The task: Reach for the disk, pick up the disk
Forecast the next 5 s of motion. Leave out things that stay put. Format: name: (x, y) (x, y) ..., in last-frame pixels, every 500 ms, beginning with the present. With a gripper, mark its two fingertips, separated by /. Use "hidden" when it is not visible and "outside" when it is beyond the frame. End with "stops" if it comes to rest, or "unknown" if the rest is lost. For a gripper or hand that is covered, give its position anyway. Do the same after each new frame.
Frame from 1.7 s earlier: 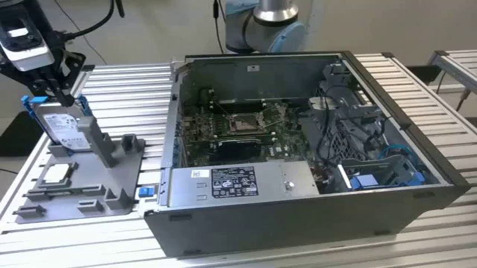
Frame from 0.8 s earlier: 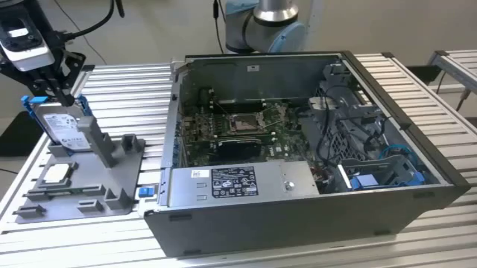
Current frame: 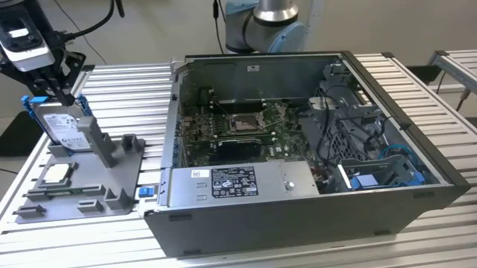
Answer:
gripper: (73, 108)/(73, 108) (73, 108)/(73, 108) (73, 106)/(73, 106) (75, 103)/(75, 103) (78, 97)/(78, 97) (82, 91)/(82, 91) (82, 89)/(82, 89) (82, 89)/(82, 89) (82, 89)/(82, 89) (79, 89)/(79, 89) (77, 89)/(77, 89)

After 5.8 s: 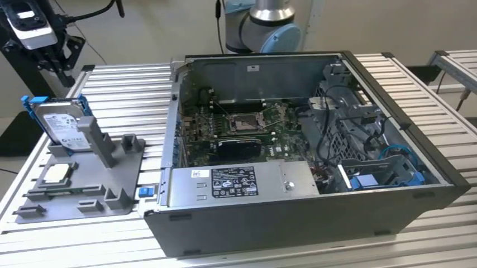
gripper: (73, 89)/(73, 89) (69, 90)/(69, 90) (65, 90)/(65, 90) (61, 90)/(61, 90) (56, 90)/(56, 90) (54, 91)/(54, 91) (53, 91)/(53, 91) (53, 91)/(53, 91) (53, 90)/(53, 90) (43, 93)/(43, 93) (39, 97)/(39, 97)

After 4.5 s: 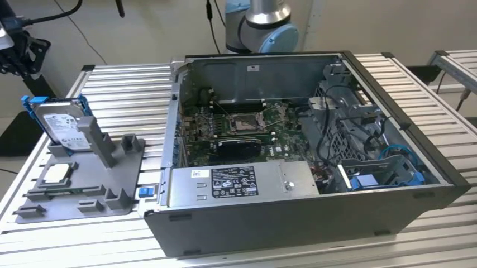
gripper: (43, 93)/(43, 93) (39, 97)/(39, 97) (39, 97)/(39, 97) (38, 97)/(38, 97) stops

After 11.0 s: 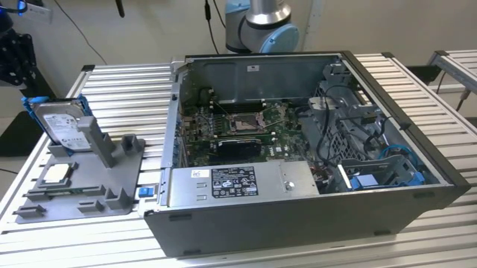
gripper: (44, 81)/(21, 109) (44, 81)/(21, 109) (44, 81)/(21, 109) (44, 81)/(21, 109) (45, 82)/(24, 110) (49, 83)/(28, 110) (49, 86)/(30, 113) (50, 90)/(33, 117) (53, 94)/(37, 121) (56, 98)/(40, 125) (58, 102)/(43, 129)

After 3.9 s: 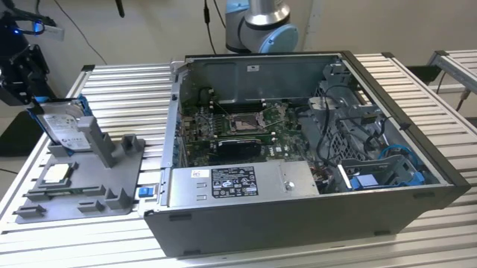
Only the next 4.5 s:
gripper: (53, 93)/(36, 121) (55, 97)/(40, 124) (57, 101)/(42, 128) (59, 104)/(45, 132) (62, 107)/(48, 135) (64, 110)/(50, 137) (64, 111)/(51, 138) (65, 111)/(51, 138) (65, 111)/(51, 138) (61, 128)/(61, 128)

